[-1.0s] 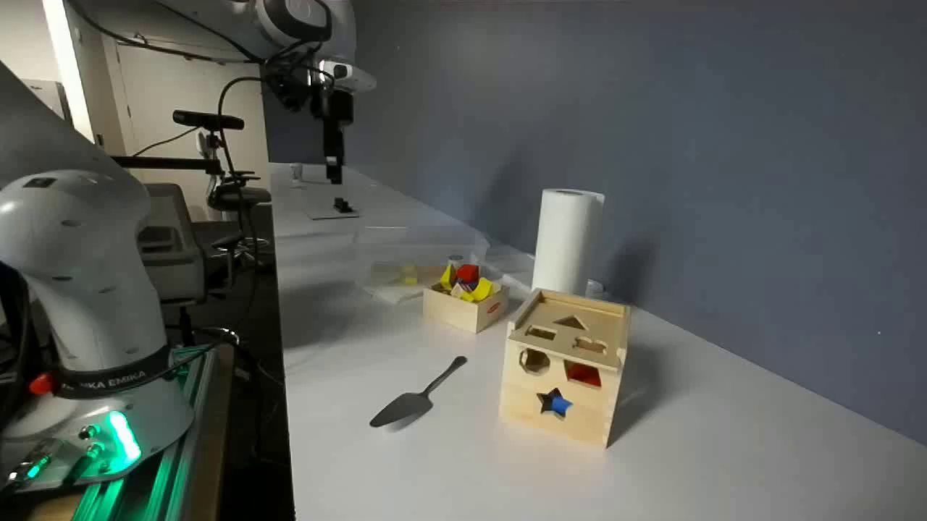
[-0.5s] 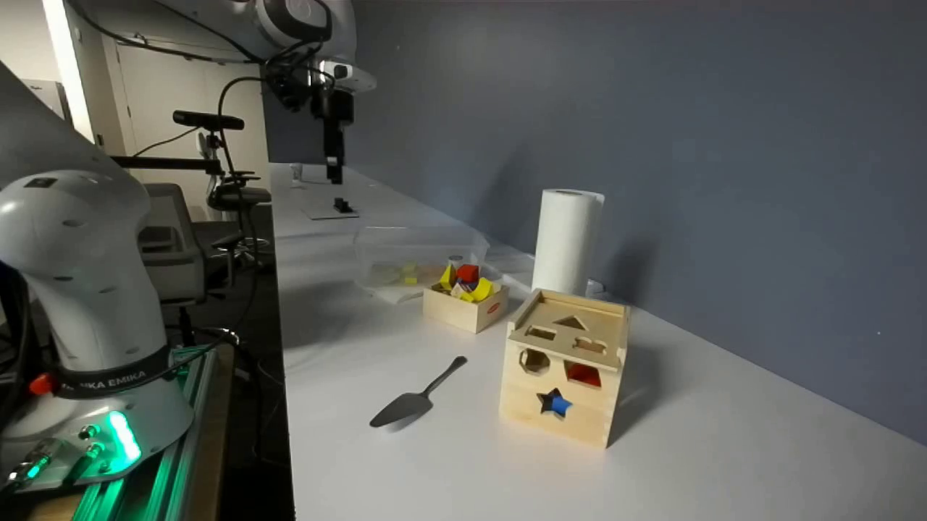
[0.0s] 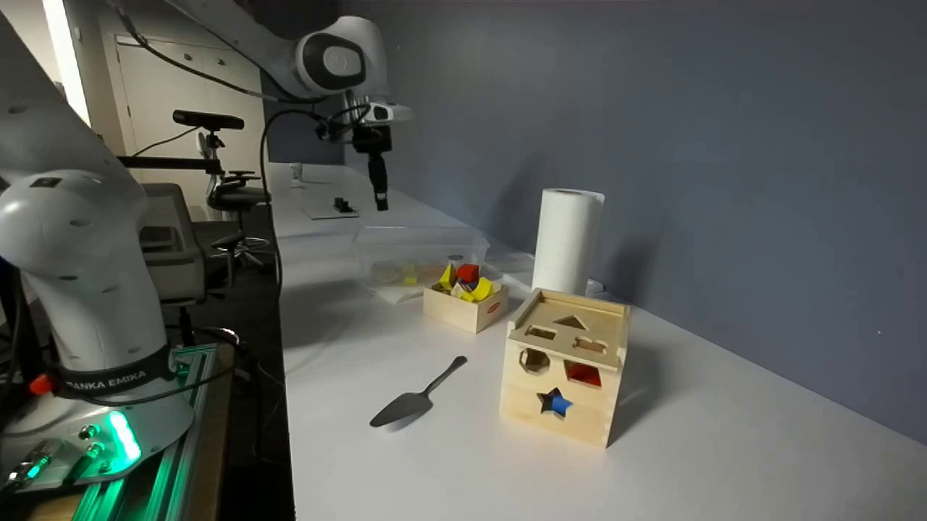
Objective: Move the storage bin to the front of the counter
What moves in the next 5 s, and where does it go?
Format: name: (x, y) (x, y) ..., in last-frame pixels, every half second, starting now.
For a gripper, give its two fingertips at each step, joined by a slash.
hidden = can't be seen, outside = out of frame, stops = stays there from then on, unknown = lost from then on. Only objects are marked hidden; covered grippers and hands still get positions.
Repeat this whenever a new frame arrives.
clear plastic storage bin: (420, 260) (421, 260) (422, 260) (422, 260) (409, 242) (406, 212) (413, 198) (407, 204) (400, 213) (389, 236) (382, 266)
gripper: (382, 208)/(380, 202) (408, 245)/(401, 234) (411, 260)/(408, 253) (414, 251)/(414, 250) (399, 233)/(399, 232) (386, 191)/(388, 190) (388, 178)/(390, 177) (368, 178)/(371, 178) (333, 191)/(337, 190) (332, 200)/(335, 200) (319, 235)/(322, 235)

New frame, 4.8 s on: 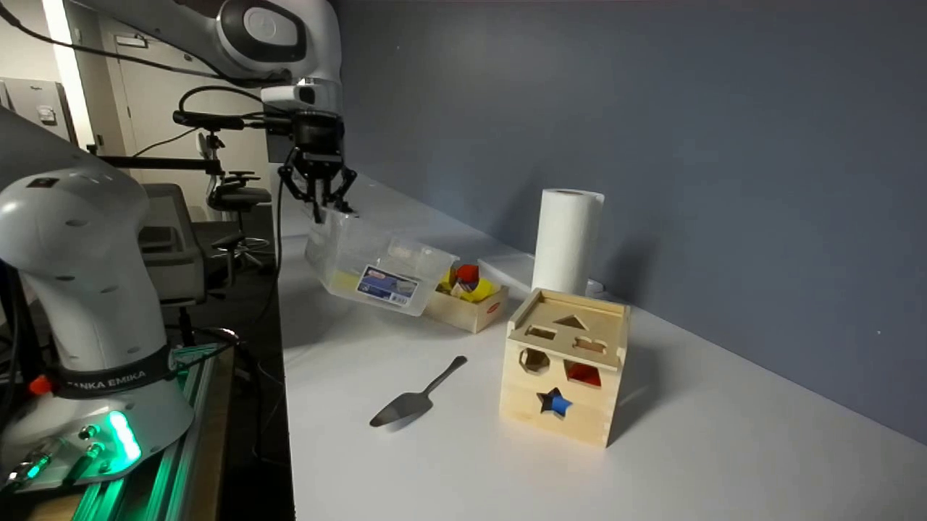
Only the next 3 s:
clear plastic storage bin: (378, 263) (389, 270) (393, 278) (397, 287) (399, 295) (392, 303) (390, 305)
gripper: (320, 223)/(324, 223) (329, 236)/(333, 236) (337, 238)/(341, 238) (340, 248)/(344, 248) (341, 262)/(345, 262) (333, 274)/(348, 274) (325, 262)/(365, 259)

